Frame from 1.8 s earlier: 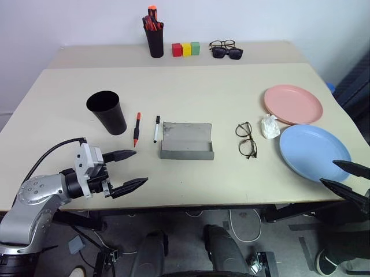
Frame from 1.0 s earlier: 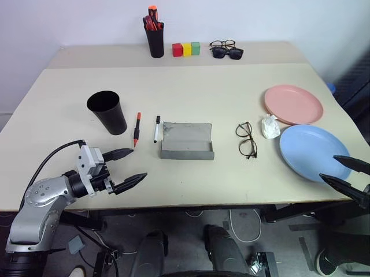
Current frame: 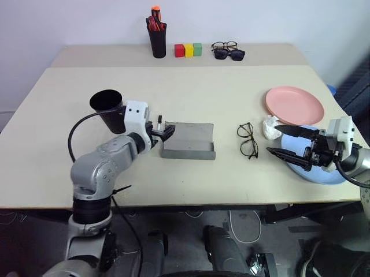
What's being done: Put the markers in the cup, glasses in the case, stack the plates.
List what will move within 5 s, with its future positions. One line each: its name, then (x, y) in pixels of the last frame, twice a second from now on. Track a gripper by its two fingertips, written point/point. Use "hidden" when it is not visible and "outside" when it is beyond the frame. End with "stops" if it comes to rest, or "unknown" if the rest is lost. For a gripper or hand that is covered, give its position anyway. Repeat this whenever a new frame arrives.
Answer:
white marker with black cap: (158, 129) (158, 129) (158, 129) (158, 129) (158, 129) (158, 129) (159, 131) hidden (99, 62) (101, 69) hidden
left gripper: (147, 119)/(175, 126) (133, 120)/(163, 124) (135, 122)/(164, 124) (138, 123)/(165, 125) (141, 126)/(165, 127) (151, 129)/(162, 129) (157, 131)/(161, 131) (159, 87)/(164, 88) (114, 68)/(119, 68) (98, 67)/(102, 66) (102, 76)/(119, 76)
right gripper: (273, 127)/(266, 148) (273, 121)/(265, 143) (273, 121)/(265, 142) (274, 122)/(265, 143) (275, 121)/(266, 143) (275, 123)/(266, 145) (275, 123)/(269, 146) (273, 123)/(268, 145) (254, 112)/(250, 135) (246, 107)/(242, 130) (248, 107)/(244, 129)

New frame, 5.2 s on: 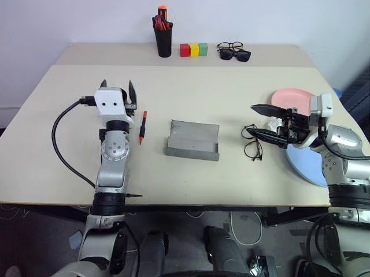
red pen with black grip: (142, 128) hidden (139, 129) hidden (143, 127) hidden hidden (147, 128) hidden (124, 31) (90, 54)
left gripper: (105, 79)/(130, 80) (129, 113)/(158, 116) (125, 123)/(151, 120) (133, 126)/(145, 125) (140, 127)/(145, 126) (143, 123)/(149, 123) (136, 126)/(154, 124) (145, 127)/(149, 126) (144, 111)/(149, 112) (122, 32)/(127, 32) (87, 54)/(93, 53)
right gripper: (250, 107)/(245, 129) (253, 109)/(247, 130) (255, 111)/(249, 133) (259, 113)/(251, 134) (263, 113)/(255, 133) (264, 111)/(256, 132) (264, 113)/(256, 133) (267, 115)/(258, 135) (268, 112)/(258, 132) (254, 112)/(249, 137) (245, 111)/(240, 136)

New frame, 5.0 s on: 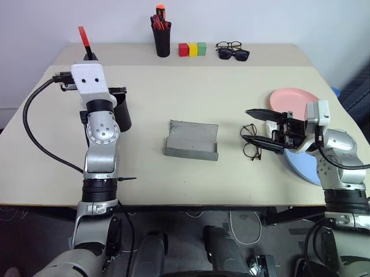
red pen with black grip: (90, 54) (110, 87) (117, 98) (118, 103) (120, 102) (123, 101) (123, 101) (122, 101) (120, 102) (117, 104) (117, 104)
grey glasses case: (193, 141) (193, 141) (191, 141) (190, 141) (193, 141) (198, 142) (202, 143) (202, 143) (200, 143) stops
left gripper: (87, 54)/(93, 53) (99, 76)/(114, 77) (155, 98)/(170, 109) (181, 128)/(187, 146) (183, 144)/(182, 157) (190, 154)/(191, 160) (196, 160)/(198, 163) (199, 154)/(201, 164) (190, 139)/(192, 166) (173, 138)/(173, 169) (165, 146)/(166, 178)
right gripper: (245, 111)/(240, 136) (246, 110)/(242, 134) (267, 131)/(260, 152) (293, 157)/(284, 177) (308, 168)/(295, 187) (309, 166)/(294, 184) (310, 161)/(294, 178) (313, 156)/(295, 170) (298, 147)/(282, 161) (268, 139)/(257, 150) (253, 137)/(245, 146)

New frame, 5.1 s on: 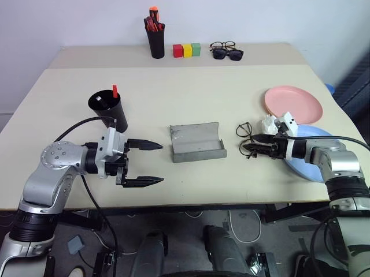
thin tortoiseshell eyeglasses: (247, 140) (244, 139) (242, 138) (239, 135) (232, 128) (209, 118) (195, 128) (197, 143) (201, 150) stops
left gripper: (163, 147)/(164, 179) (165, 148)/(166, 180) (165, 149)/(169, 181) (166, 150)/(170, 182) (163, 150)/(169, 181) (159, 152)/(165, 182) (155, 155)/(162, 184) (152, 156)/(159, 186) (146, 151)/(153, 181) (162, 127)/(165, 141) (179, 107)/(179, 109)
right gripper: (250, 137)/(242, 145) (246, 133)/(239, 142) (243, 135)/(237, 143) (239, 134)/(237, 138) (233, 126)/(231, 130) (211, 118)/(209, 122) (197, 128)/(196, 132) (200, 140)/(198, 148) (206, 132)/(204, 155) (257, 152)/(248, 175) (298, 169)/(282, 193)

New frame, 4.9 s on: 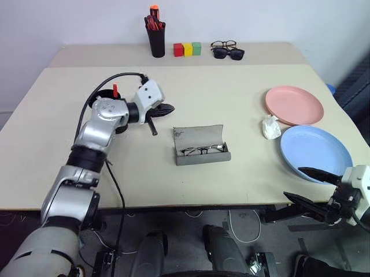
grey glasses case: (201, 145) (203, 151) (206, 158) (206, 158) (206, 158) (206, 158) (205, 158) stops
blue plate: (317, 155) (318, 155) (320, 156) (318, 155) (320, 154) (321, 151) (326, 133) (322, 84) (288, 97) (293, 98) (291, 98)
pink plate: (295, 106) (296, 106) (298, 106) (297, 105) (297, 104) (297, 103) (294, 102) (294, 102) (291, 99) stops
left gripper: (175, 107)/(175, 110) (185, 126)/(185, 129) (192, 150)/(192, 153) (204, 140)/(202, 162) (208, 133)/(209, 159) (209, 126)/(212, 154) (208, 125)/(212, 153) (203, 124)/(209, 151) (190, 125)/(200, 149) (188, 126)/(199, 149) (191, 130)/(199, 156)
right gripper: (297, 168)/(283, 192) (301, 167)/(283, 189) (305, 164)/(284, 185) (308, 161)/(285, 175) (304, 159)/(288, 168) (301, 158)/(294, 161) (309, 139)/(302, 143) (302, 94)/(295, 98) (276, 102)/(270, 106) (277, 89)/(260, 107) (268, 119)/(252, 131)

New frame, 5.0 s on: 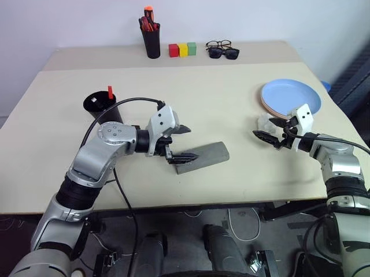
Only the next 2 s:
crumpled white tissue: (267, 125) (270, 123) (277, 110) (296, 83) (280, 100)
left gripper: (191, 130)/(199, 156) (193, 130)/(201, 156) (192, 130)/(201, 156) (189, 129)/(199, 154) (181, 129)/(194, 154)
right gripper: (268, 119)/(252, 131) (269, 119)/(253, 128) (278, 110)/(269, 113) (299, 82)/(289, 86) (308, 84)/(289, 92)

